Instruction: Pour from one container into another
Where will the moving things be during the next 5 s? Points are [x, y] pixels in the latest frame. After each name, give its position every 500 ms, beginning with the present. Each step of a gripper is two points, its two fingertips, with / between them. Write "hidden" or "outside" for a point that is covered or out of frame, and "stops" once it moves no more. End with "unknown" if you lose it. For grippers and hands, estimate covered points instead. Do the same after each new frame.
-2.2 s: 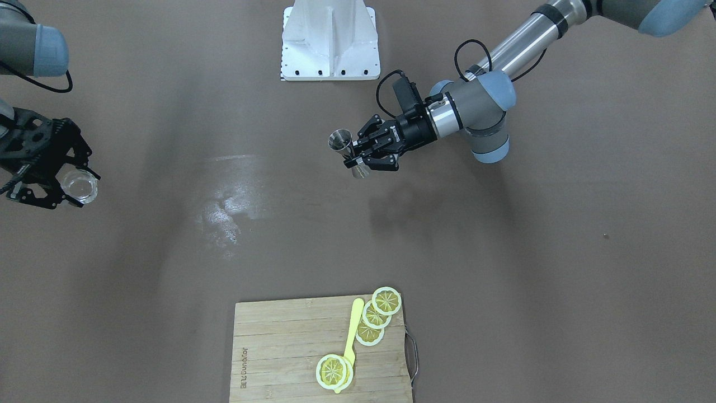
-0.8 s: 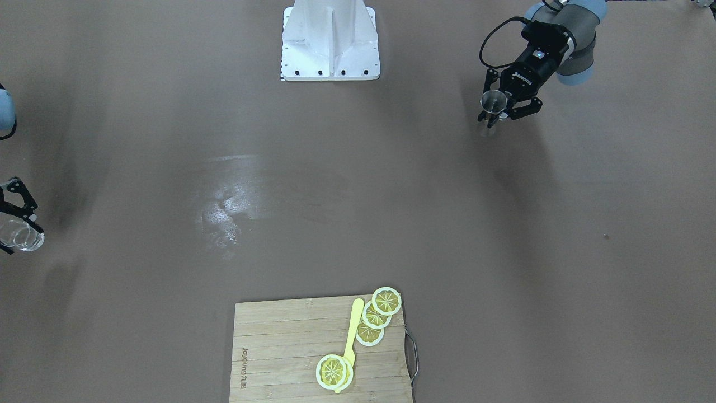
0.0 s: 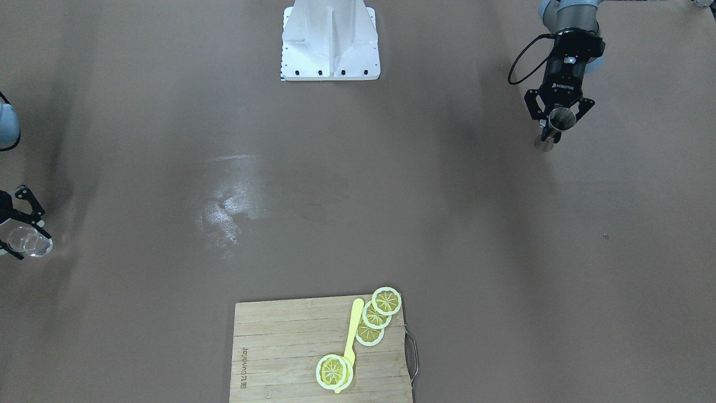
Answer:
steel double-cone jigger: [554, 130] [558, 139] [563, 151] [566, 160] [567, 162] [567, 165] [565, 166] stops
small clear glass cup: [30, 241] [28, 238] [24, 233] [21, 228] [18, 221] stops
robot's left gripper: [555, 143]/[545, 141] [561, 157]/[551, 156] [563, 164]/[554, 164] [569, 171]/[560, 171] [574, 171]/[565, 172] [570, 176]/[561, 176] [568, 178]/[559, 179] stops
robot's right gripper: [49, 238]/[26, 256] [52, 245]/[28, 263] [46, 237]/[23, 254] [38, 225]/[15, 242] [34, 217]/[11, 234] [31, 212]/[8, 228] [31, 213]/[8, 229] [30, 214]/[7, 230] [29, 214]/[6, 230] [32, 209]/outside [33, 205]/outside

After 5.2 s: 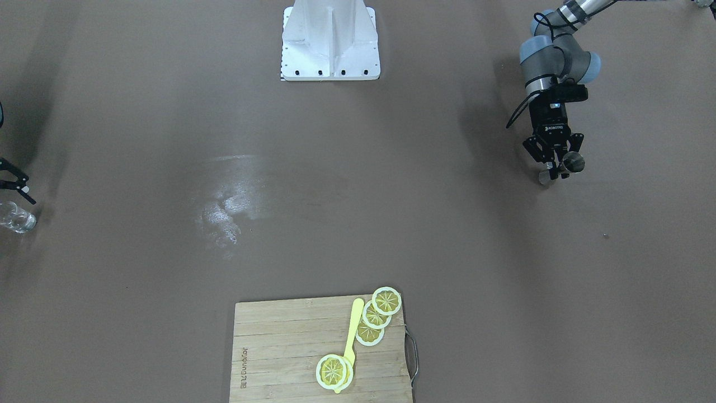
robot's left gripper: [566, 179]/[556, 180] [569, 177]/[549, 179] [574, 172]/[538, 174] [579, 166]/[541, 167] [598, 148]/[557, 149] [591, 143]/[547, 137] [572, 157]/[528, 145] [546, 177]/[503, 159] [519, 187]/[478, 166] [507, 194]/[464, 174] [549, 207]/[503, 184]
robot's right gripper: [34, 203]/outside [29, 193]/outside [9, 183]/outside [1, 165]/outside [5, 135]/outside outside outside outside outside stops

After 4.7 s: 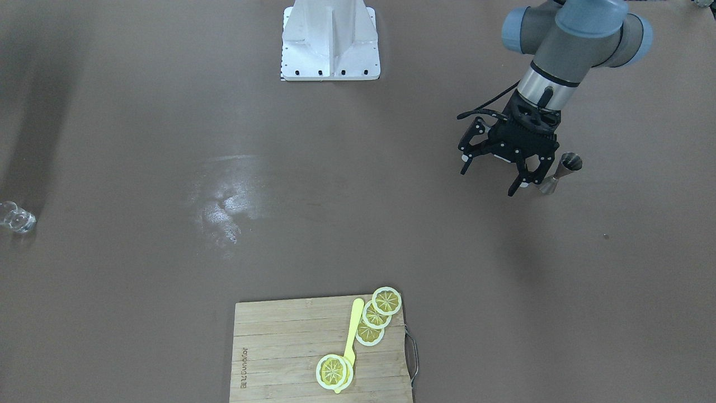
robot's left gripper: [515, 197]/[470, 177] [571, 213]/[524, 187] [642, 219]/[595, 188] outside/[694, 176] outside outside outside outside stops

